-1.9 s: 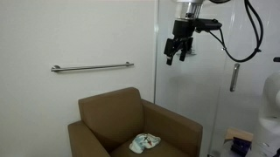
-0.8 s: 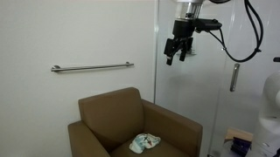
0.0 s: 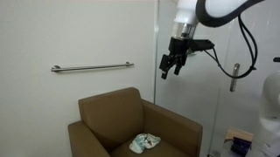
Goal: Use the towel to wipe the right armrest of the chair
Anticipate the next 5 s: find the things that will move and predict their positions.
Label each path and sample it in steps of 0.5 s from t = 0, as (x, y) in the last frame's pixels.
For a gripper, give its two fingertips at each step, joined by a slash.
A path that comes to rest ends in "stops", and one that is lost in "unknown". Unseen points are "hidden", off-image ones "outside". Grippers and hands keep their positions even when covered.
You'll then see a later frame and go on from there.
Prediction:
gripper: (176, 74)/(164, 77) (165, 99)/(153, 106) (164, 100)/(152, 107) (163, 113)/(152, 120) (155, 129)/(144, 133) (155, 129)/(144, 134) (157, 141)/(147, 147) (151, 146)/(141, 152) (143, 124)/(135, 129) (151, 129)/(143, 134) (154, 135)/(146, 139)

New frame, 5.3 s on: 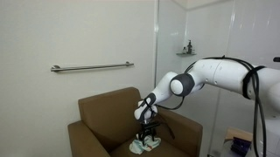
white patterned towel: (144, 143) (140, 143) (135, 144) (132, 143) (130, 132) (133, 119) (141, 100) (148, 99) (153, 101) (154, 102) (159, 103)
gripper: (154, 141)/(145, 144) (146, 141)/(140, 144) (140, 145)/(137, 146) (137, 142)/(135, 143) (134, 122)/(132, 123) (136, 113)/(134, 114) (144, 96)/(143, 97) (156, 90)/(155, 90) (155, 101)/(153, 101) (155, 102)/(154, 103) (162, 103)/(161, 104)

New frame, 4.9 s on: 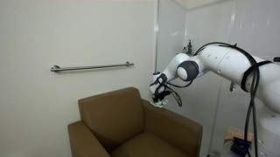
white patterned towel: (158, 102) (158, 103) (146, 99) (147, 103) (150, 102) (158, 104) (154, 102) (150, 102) (154, 106) (162, 108) (168, 107)
gripper: (161, 103)/(159, 103) (162, 103)/(161, 104) (147, 93)/(145, 93) (148, 102)/(147, 103) (152, 101)/(150, 101) (164, 101)/(163, 101) (159, 98)/(158, 99) (147, 92)/(146, 92) (162, 107)/(161, 107) (169, 107)/(168, 108) (178, 104)/(176, 105)

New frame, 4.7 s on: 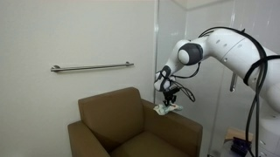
white patterned towel: (166, 109) (165, 105) (147, 98) (154, 113) (160, 110) (172, 108) (163, 102) (161, 102) (158, 109) (168, 112) (195, 121)
gripper: (174, 106)/(173, 107) (171, 99)/(169, 99) (153, 91)/(152, 92) (158, 109)/(157, 109) (166, 106)/(165, 106) (178, 103)/(177, 103) (167, 95)/(166, 96) (165, 95)/(164, 96) (162, 104)/(160, 105) (175, 112)/(174, 112) (205, 118)/(204, 119)

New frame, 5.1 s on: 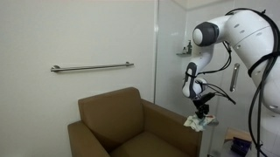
white patterned towel: (199, 123) (179, 111) (175, 109) (178, 111) (181, 113) (195, 116) (190, 116) (180, 116) (169, 116) (189, 122) (203, 126)
gripper: (208, 119)/(207, 119) (187, 106)/(186, 107) (164, 95)/(163, 95) (171, 111)/(170, 111) (185, 113)/(184, 114) (208, 112)/(207, 113) (179, 97)/(178, 98) (168, 101)/(167, 101) (175, 116)/(174, 117) (198, 121)/(197, 121) (214, 120)/(213, 121)

